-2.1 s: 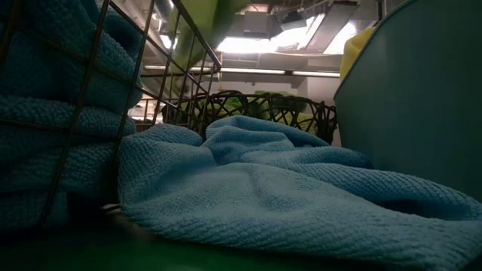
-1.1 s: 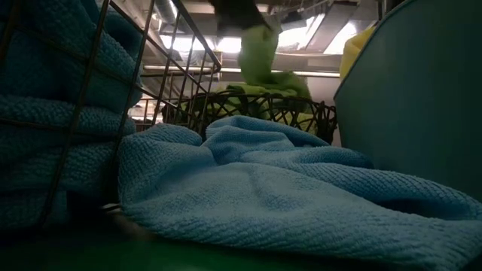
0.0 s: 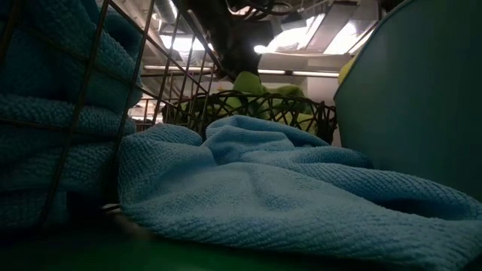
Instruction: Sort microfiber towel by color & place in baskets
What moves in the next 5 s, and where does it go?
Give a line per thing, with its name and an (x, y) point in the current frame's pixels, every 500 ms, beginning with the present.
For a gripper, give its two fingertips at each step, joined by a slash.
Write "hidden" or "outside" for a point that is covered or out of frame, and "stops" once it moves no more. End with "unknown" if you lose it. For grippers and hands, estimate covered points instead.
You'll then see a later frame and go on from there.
left gripper: (241, 83)/(255, 81) (242, 77)/(259, 76) (220, 51)/(262, 66) (216, 36)/(264, 46) (219, 10)/(268, 11) outside outside outside outside outside outside

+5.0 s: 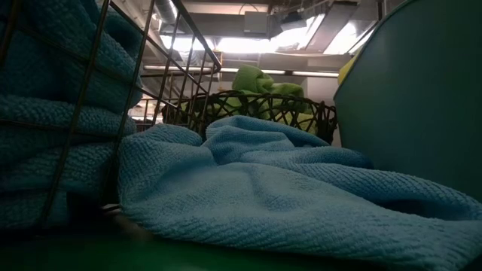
green microfiber towel: (260, 91) (260, 91) (260, 91) (260, 91) (260, 91) (261, 97) (261, 104) (260, 108) (260, 99) stops
green microfiber towel: hidden hidden hidden hidden (285, 34) (273, 74) (267, 92) (265, 98) (270, 82) stops
left gripper: outside outside outside outside (120, 18)/(133, 17) (122, 19)/(134, 19) (122, 20)/(135, 19) (123, 20)/(136, 19) (123, 20)/(136, 19) (125, 16)/(139, 12) (156, 14)/(168, 10)
right gripper: outside outside outside outside outside (271, 81)/(282, 84) (264, 94)/(276, 97) (258, 103)/(273, 106) (263, 79)/(290, 83) (274, 62)/(310, 65) (293, 47)/(331, 49)

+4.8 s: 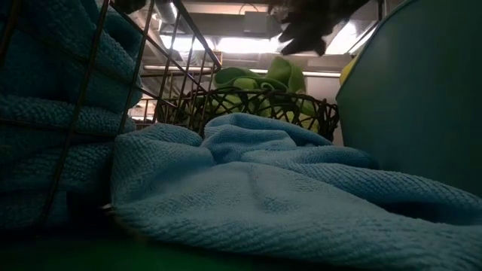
left gripper: (127, 14)/(142, 8) (201, 15)/(209, 14) (213, 31)/(220, 31) (123, 12)/(138, 9) outside outside outside outside outside outside outside
right gripper: (282, 53)/(322, 55) (308, 39)/(346, 41) (317, 40)/(355, 42) (319, 35)/(352, 41) (319, 35)/(352, 41) (320, 35)/(352, 41) (322, 38)/(355, 42) stops

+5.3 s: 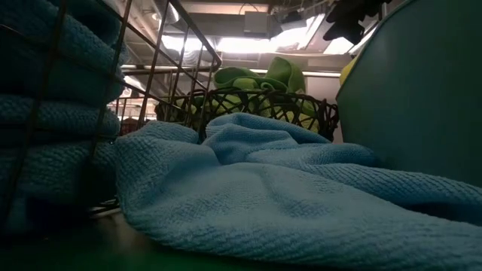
wire basket with blue towels: (85, 108) (85, 108) (85, 108) (85, 108) (85, 108) (79, 94) (73, 92) (74, 107) (71, 103) (67, 102) (66, 108)

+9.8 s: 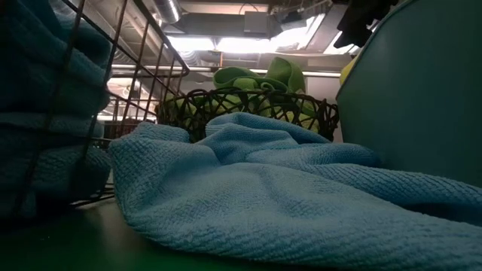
yellow microfiber towel: hidden hidden hidden hidden (178, 62) (186, 61) (197, 60) (205, 59) stops

